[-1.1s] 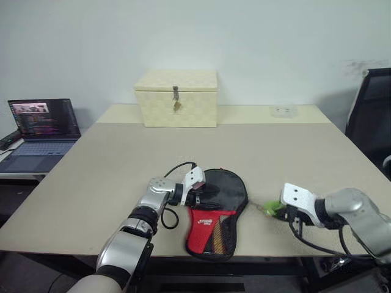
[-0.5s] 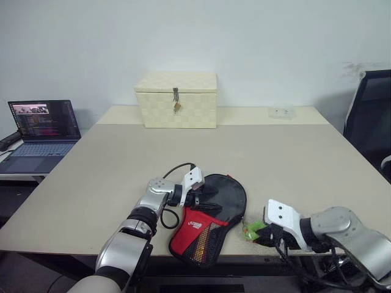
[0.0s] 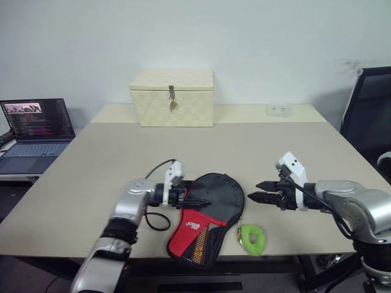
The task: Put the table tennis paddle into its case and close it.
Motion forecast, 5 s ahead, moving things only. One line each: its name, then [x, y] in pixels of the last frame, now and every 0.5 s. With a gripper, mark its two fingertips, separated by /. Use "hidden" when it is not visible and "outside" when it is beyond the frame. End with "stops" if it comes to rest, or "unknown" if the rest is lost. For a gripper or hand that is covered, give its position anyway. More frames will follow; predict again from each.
black and red paddle case: [208, 218] [210, 218] [207, 218] [205, 212] [202, 208] [209, 207] [207, 206] [206, 206] [207, 206] [210, 207] [212, 207]
green plush ring zipper charm: [252, 239] [254, 239] [250, 238] [240, 230] [239, 225] [245, 225] [243, 224] [242, 223] [242, 223] [246, 239] [247, 264]
left gripper: [206, 186]/[212, 203] [186, 200]/[191, 220] [189, 197]/[195, 217] [191, 196]/[197, 216] [191, 195]/[197, 215] [201, 182]/[206, 201] [209, 184]/[212, 201] [210, 188]/[212, 205] [211, 189]/[212, 206] [214, 190]/[216, 207] [217, 189]/[220, 206]
right gripper: [255, 186]/[247, 195] [247, 186]/[238, 191] [236, 193]/[233, 197] [228, 178]/[226, 182] [222, 172]/[221, 176] [230, 159]/[218, 168] [254, 192]/[243, 213] [247, 208]/[240, 235] [240, 222]/[237, 233] [245, 240]/[244, 248] [247, 265]/[248, 273]

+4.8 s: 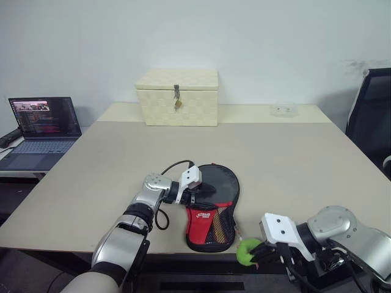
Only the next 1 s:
green plush ring zipper charm: [249, 251] [243, 284] [228, 263]
left gripper: [216, 190]/[218, 207] [220, 189]/[222, 206] [223, 188]/[226, 205]
right gripper: [249, 252]/[250, 261] [244, 285]/[246, 292] [234, 245]/[235, 269]

